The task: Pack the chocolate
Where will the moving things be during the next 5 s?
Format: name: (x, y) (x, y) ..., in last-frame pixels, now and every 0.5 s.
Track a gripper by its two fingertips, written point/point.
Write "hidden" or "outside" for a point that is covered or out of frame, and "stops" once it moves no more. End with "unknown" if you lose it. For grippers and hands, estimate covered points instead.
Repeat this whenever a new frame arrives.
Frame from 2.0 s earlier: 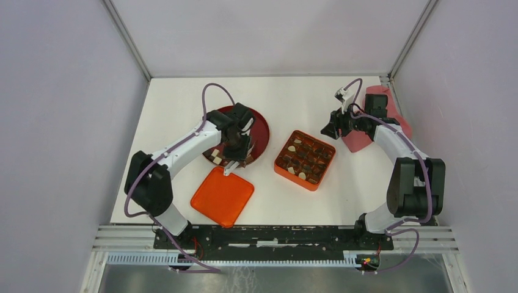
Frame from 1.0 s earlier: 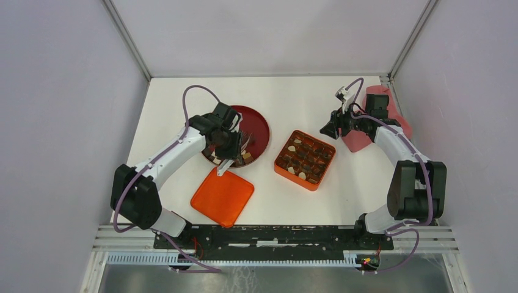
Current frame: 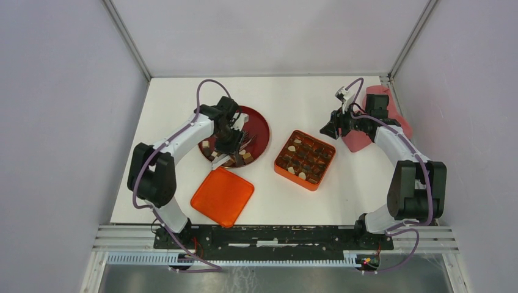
metal tongs with white handle: (232, 151) (231, 149) (228, 148) (226, 148) (241, 155) (255, 161) (270, 170) (281, 178) (282, 180) (283, 180) (251, 157)
dark chocolate piece: (251, 140) (250, 137) (246, 135) (245, 135) (265, 141) (285, 147) (302, 159) (312, 174) stops
robot's left gripper: (229, 158)/(237, 160) (231, 156)/(237, 157) (228, 156)/(234, 156) (228, 156)/(233, 154) (232, 154)/(235, 152) (249, 165)/(251, 163) (272, 180)/(275, 179) (279, 188)/(282, 188) (279, 188)/(283, 190) (279, 189)/(284, 190) (280, 174)/(284, 175)

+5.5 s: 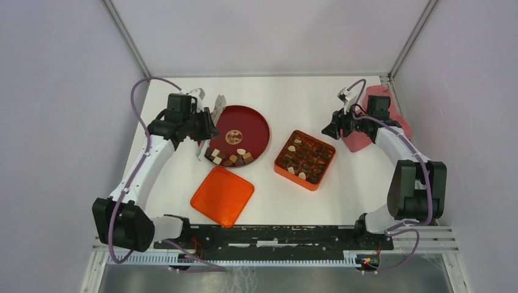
metal tongs with white handle: (210, 128) (178, 138) (179, 140) (178, 140) stops
orange chocolate box: (305, 159) (305, 159) (305, 159) (305, 159) (305, 159) (305, 159) (305, 159) (307, 159) (314, 152) (316, 138) (314, 139)
dark chocolate piece: (313, 178) (313, 178) (313, 178) (313, 178) (313, 178) (313, 178) (313, 178) (317, 178) (326, 172) (328, 159) (324, 161)
robot's left gripper: (214, 135)/(219, 134) (179, 145)/(185, 142) (175, 146)/(184, 143) (166, 148)/(179, 143) (161, 117)/(177, 107) (186, 115)/(196, 104) (191, 108)/(201, 98) stops
robot's right gripper: (322, 131)/(329, 125) (322, 130)/(328, 125) (322, 129)/(328, 123) (322, 130)/(329, 123) (318, 135)/(322, 115) (307, 139)/(310, 128) (309, 140)/(311, 135) (308, 140)/(308, 139) (312, 126)/(312, 126) (316, 110)/(316, 110) (315, 110)/(315, 110)

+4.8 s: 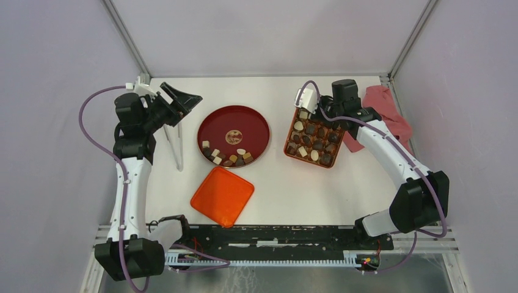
orange chocolate box: (315, 138) (313, 143) (314, 150) (315, 154) stops
orange square lid: (223, 197) (223, 197) (223, 197) (223, 197) (223, 197) (223, 197) (223, 197) (221, 196) (231, 190) (244, 182) (260, 169)
dark chocolate piece: (325, 159) (322, 165) (321, 169) (320, 172) (320, 172) hidden hidden hidden hidden (320, 172) (320, 172)
robot's left gripper: (190, 107)/(200, 97) (197, 115)/(207, 105) (199, 125)/(210, 115) (197, 140)/(209, 130) (183, 128)/(196, 117) (180, 135)/(193, 125) (178, 136)/(192, 126) (178, 138)/(192, 128) (178, 138)/(192, 129) (195, 126)/(207, 126) (227, 135)/(234, 152)
robot's right gripper: (315, 110)/(315, 110) (315, 116)/(315, 116) (320, 133)/(321, 132) (315, 117)/(321, 106) (282, 164)/(272, 151) (255, 208)/(248, 205) (248, 209)/(243, 207) (246, 206)/(243, 204) (246, 206)/(246, 206) (261, 189)/(261, 189) (275, 175)/(275, 175)

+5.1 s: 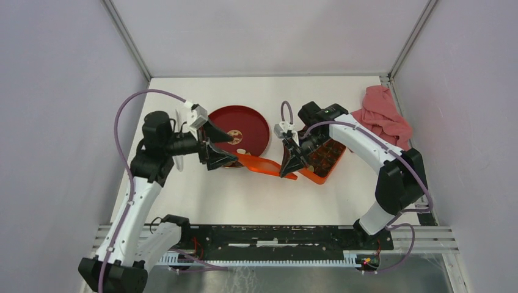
orange square lid: (265, 166) (266, 165) (268, 170) (269, 168) (286, 158) (296, 146) (305, 137) (314, 135) (322, 135) (314, 145) (315, 148)
robot's left gripper: (234, 139)/(238, 157) (247, 150)/(250, 172) (260, 165)/(260, 166) (258, 163)/(258, 164) (278, 142)/(278, 142) (289, 121)/(289, 121) (297, 125)/(297, 125) (303, 118)/(304, 117) (264, 101)/(273, 99) (268, 127)/(278, 125) (276, 138)/(286, 137)
robot's right gripper: (279, 175)/(279, 175) (282, 173)/(282, 173) (283, 170)/(283, 170) (290, 154)/(285, 137) (326, 134)/(335, 117) (323, 139)/(333, 132) (318, 142)/(323, 140) (323, 136)/(324, 136) (330, 135)/(330, 136) (320, 146)/(321, 147) (322, 148)/(323, 149)

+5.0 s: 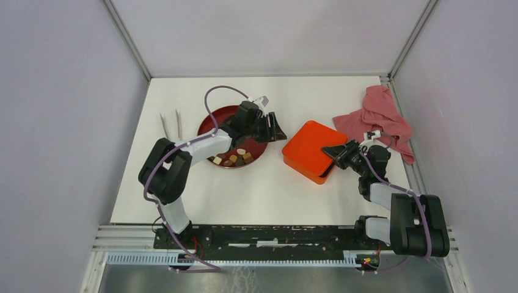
robot's left gripper: (277, 139)/(286, 137) (282, 142)/(292, 140) (288, 145)/(297, 144) (290, 147)/(300, 146) (291, 147)/(301, 146) (293, 145)/(303, 145) (295, 149)/(305, 149) (293, 153)/(303, 153) (290, 152)/(302, 151) (286, 151)/(299, 149) (286, 150)/(298, 149)
robot's right gripper: (322, 148)/(323, 149) (325, 148)/(325, 149) (325, 150)/(327, 154) (327, 146)/(335, 151) (333, 145)/(343, 151) (336, 151)/(352, 160) (330, 153)/(345, 162) (324, 148)/(338, 152) (323, 148)/(335, 150) stops

